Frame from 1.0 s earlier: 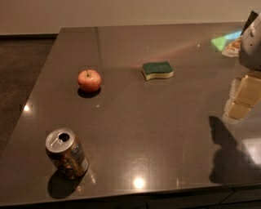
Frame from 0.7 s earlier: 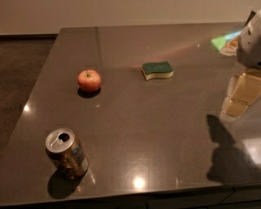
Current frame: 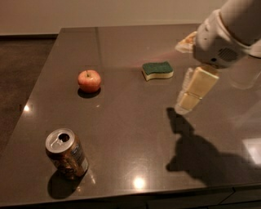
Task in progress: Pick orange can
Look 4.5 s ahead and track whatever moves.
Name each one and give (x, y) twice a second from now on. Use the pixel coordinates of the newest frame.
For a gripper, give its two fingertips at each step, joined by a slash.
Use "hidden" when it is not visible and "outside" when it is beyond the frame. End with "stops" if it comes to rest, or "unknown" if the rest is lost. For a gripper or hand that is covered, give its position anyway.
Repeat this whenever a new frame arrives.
orange can: (67, 154) (67, 154) (67, 154) (67, 154) (67, 154) (67, 154) (67, 154) (67, 154) (66, 153) (77, 140)
robot gripper: (176, 48)/(179, 112) (144, 56)/(149, 122) (119, 69)/(128, 138) (102, 83)/(114, 158) (90, 96)/(102, 178) (81, 101)/(88, 188) (72, 105)/(77, 191) (64, 113)/(69, 187) (57, 129)/(59, 171) (69, 116)/(70, 155)

